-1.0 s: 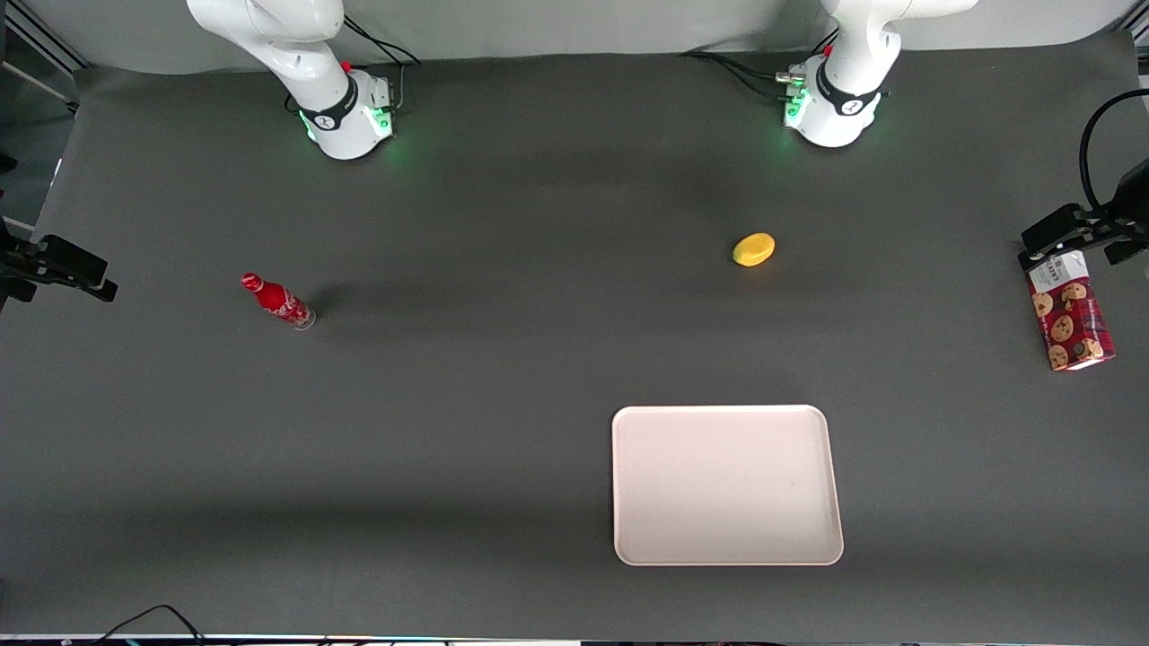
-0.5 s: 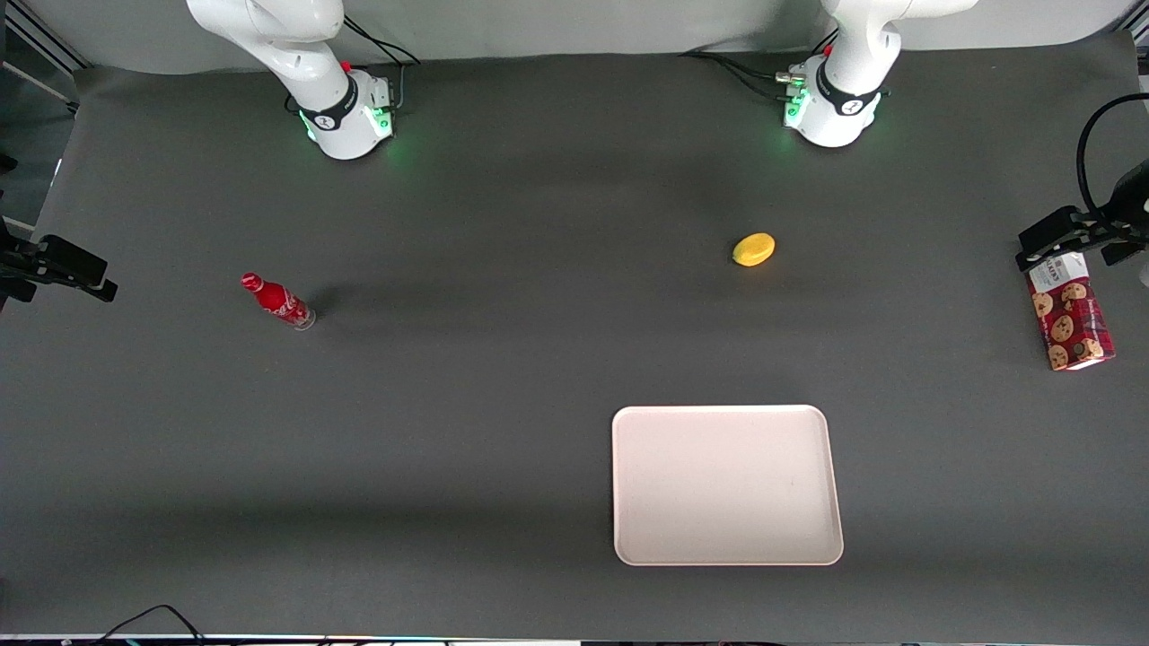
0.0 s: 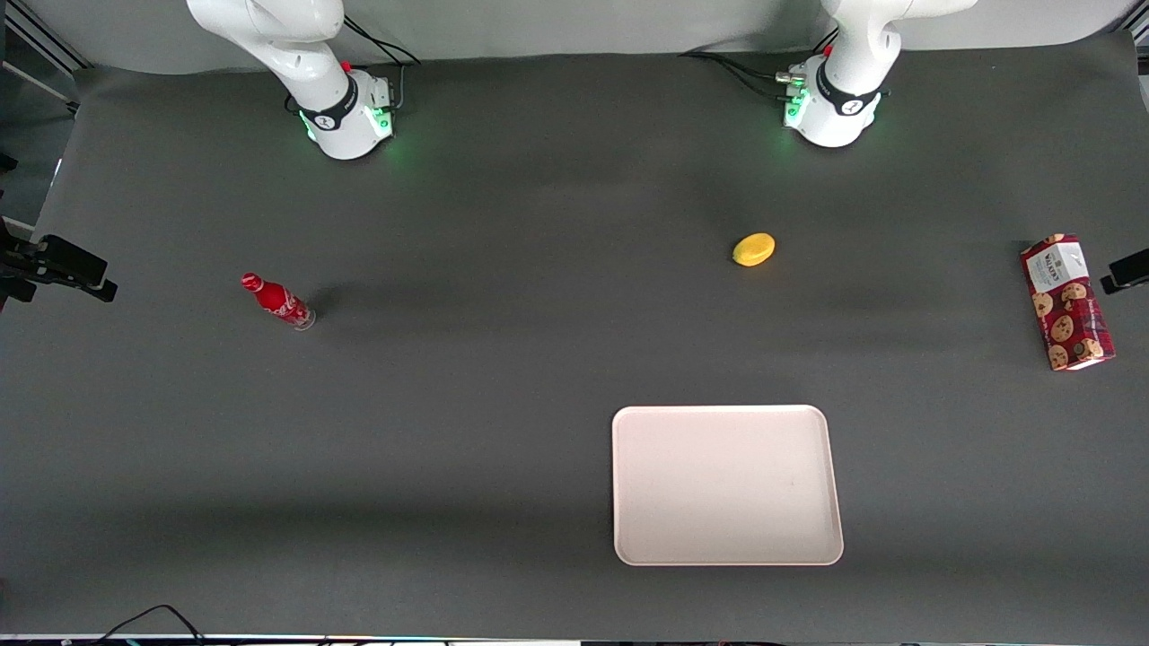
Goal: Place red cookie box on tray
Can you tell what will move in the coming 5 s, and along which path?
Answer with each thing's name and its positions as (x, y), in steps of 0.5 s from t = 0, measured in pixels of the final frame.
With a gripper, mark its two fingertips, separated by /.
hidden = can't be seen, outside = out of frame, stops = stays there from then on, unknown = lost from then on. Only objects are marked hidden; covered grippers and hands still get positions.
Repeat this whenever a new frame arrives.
red cookie box: (1066, 303) (1066, 303) (1066, 303) (1068, 305) (1073, 310) (1078, 315) (1106, 352) (1012, 394) (872, 454) (822, 478) (813, 479)
gripper: (1104, 286)/outside (1131, 295)/outside (1079, 304)/(1132, 299) (1046, 295)/(1091, 291) (1048, 298)/(1065, 296) (1063, 306)/(1066, 305) (1102, 346)/(1105, 346) (1011, 384)/(1016, 385) (856, 449)/(860, 450) (817, 469)/(821, 470) (808, 472)/(815, 472)

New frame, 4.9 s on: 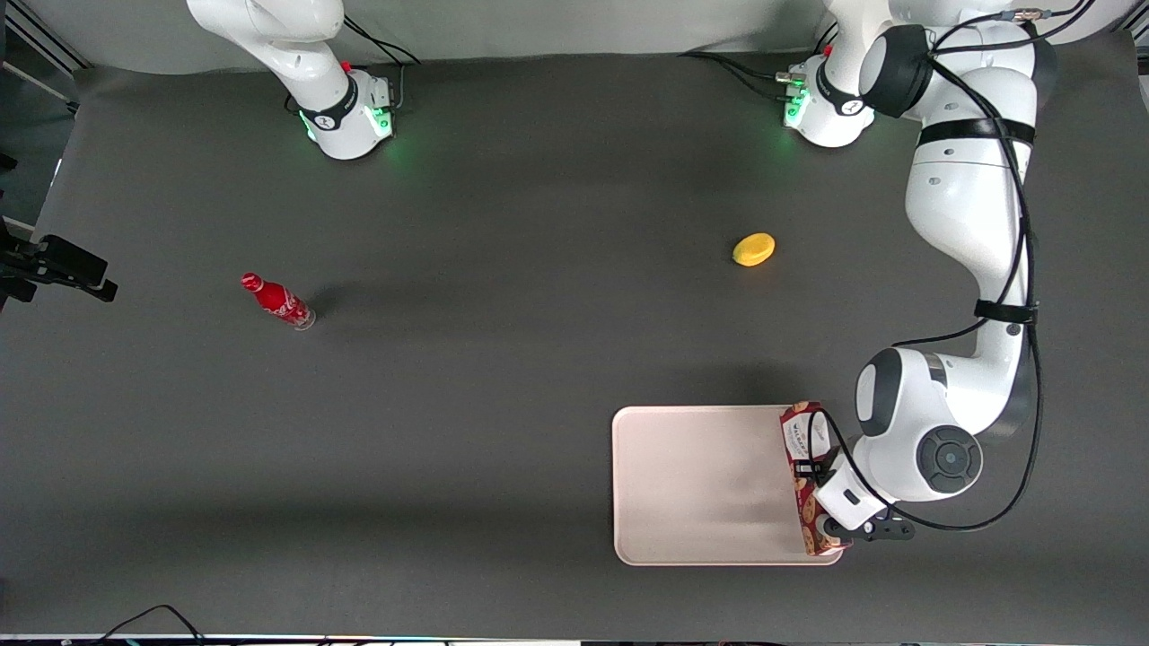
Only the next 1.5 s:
gripper: (811, 471)/(814, 472) (801, 485)/(839, 486) (861, 465)/(922, 464) (962, 360)/(1035, 358)

